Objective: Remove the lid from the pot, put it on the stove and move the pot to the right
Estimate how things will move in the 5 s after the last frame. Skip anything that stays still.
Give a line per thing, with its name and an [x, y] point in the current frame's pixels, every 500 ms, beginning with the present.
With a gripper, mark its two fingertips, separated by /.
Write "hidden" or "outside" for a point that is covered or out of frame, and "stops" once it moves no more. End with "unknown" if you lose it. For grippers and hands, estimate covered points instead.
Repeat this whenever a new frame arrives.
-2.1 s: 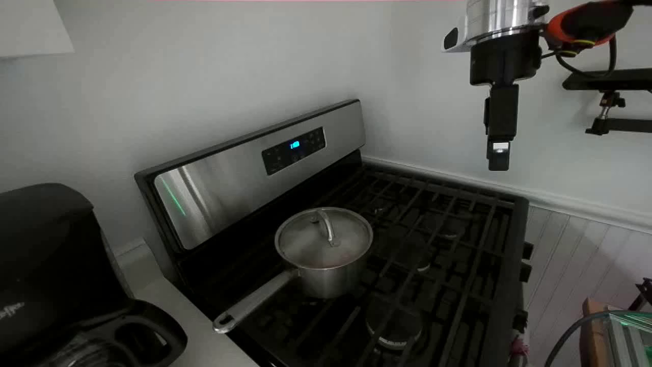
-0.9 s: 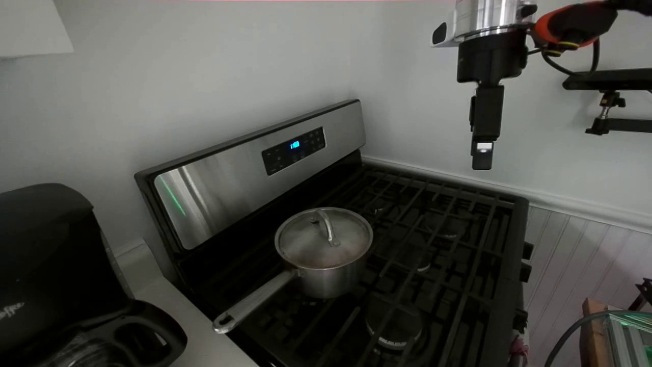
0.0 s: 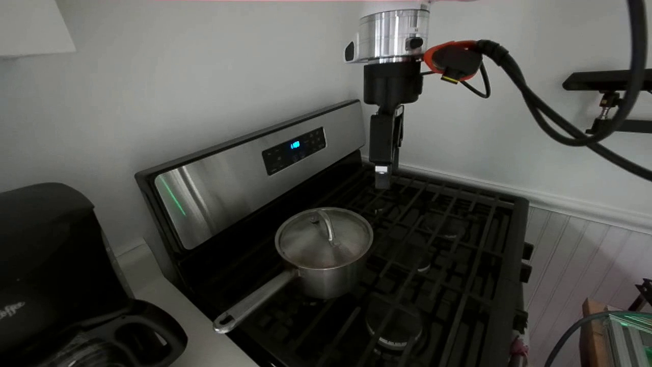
steel pot lid: [324, 236] [324, 236] [324, 236] [324, 236] [324, 236] [324, 236] [324, 236] [324, 236] [324, 236] [323, 228] [331, 214]
gripper: [393, 169]/[384, 187] [384, 173]/[373, 192] [356, 196]/[334, 217] [338, 202]/[312, 221] [335, 208]/[308, 227] [329, 217]/[315, 226] [334, 214]/[312, 227] [331, 220]/[319, 227] [329, 222]/[324, 225] [328, 215]/[323, 218] [332, 200]/[327, 202]

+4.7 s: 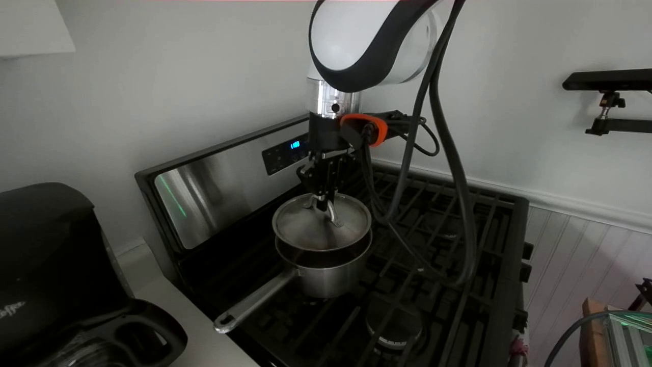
steel pot lid: [322, 221] [340, 208] [386, 207] [398, 211] [420, 218] [424, 235] [424, 243] stops
gripper: [328, 206]/[323, 209] [348, 194]/[343, 196] [391, 194]/[387, 196] [401, 200]/[396, 202] [427, 207]/[422, 208] [429, 223]/[424, 225] [431, 236]/[426, 238] [435, 235]/[421, 239] [430, 209]/[401, 217] [389, 188]/[360, 196] [367, 199]/[340, 211]

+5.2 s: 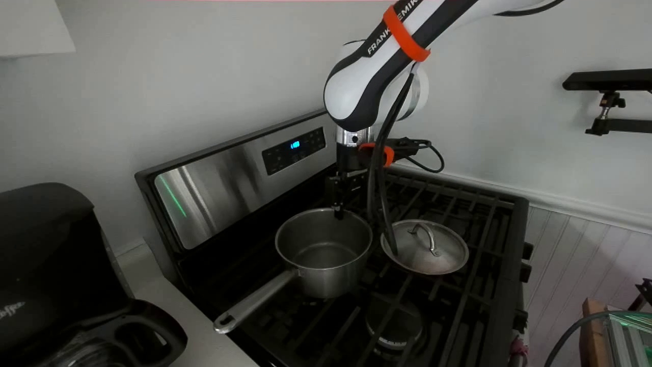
steel pot with long handle: [315, 259] [316, 254] [317, 239] [334, 227] [342, 221] [347, 217] [361, 206] [371, 197] [382, 193] [386, 188] [386, 186]
gripper: [364, 206]/[340, 218] [353, 217]/[343, 223] [354, 216]/[353, 217] [368, 208]/[367, 208] [376, 203]/[375, 204] [381, 200]/[380, 200] [390, 190]/[389, 191] [399, 182]/[398, 183] [408, 178]/[407, 179] [411, 174]/[410, 174] [411, 172]/[410, 173]

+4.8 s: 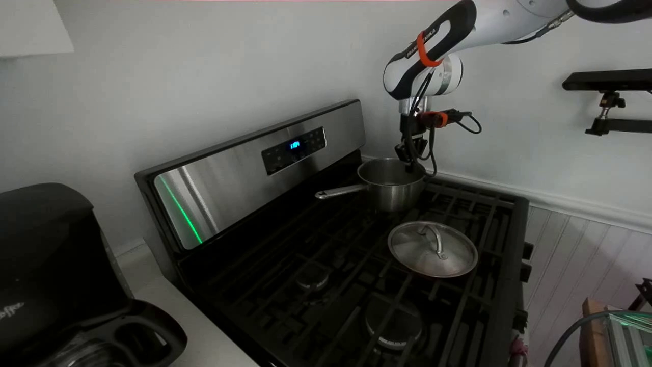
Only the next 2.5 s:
gripper: [411, 172]/[410, 173] [413, 170]/[407, 173] [415, 157]/[400, 163] [418, 133]/[400, 140] [422, 133]/[403, 140] [426, 137]/[406, 144]

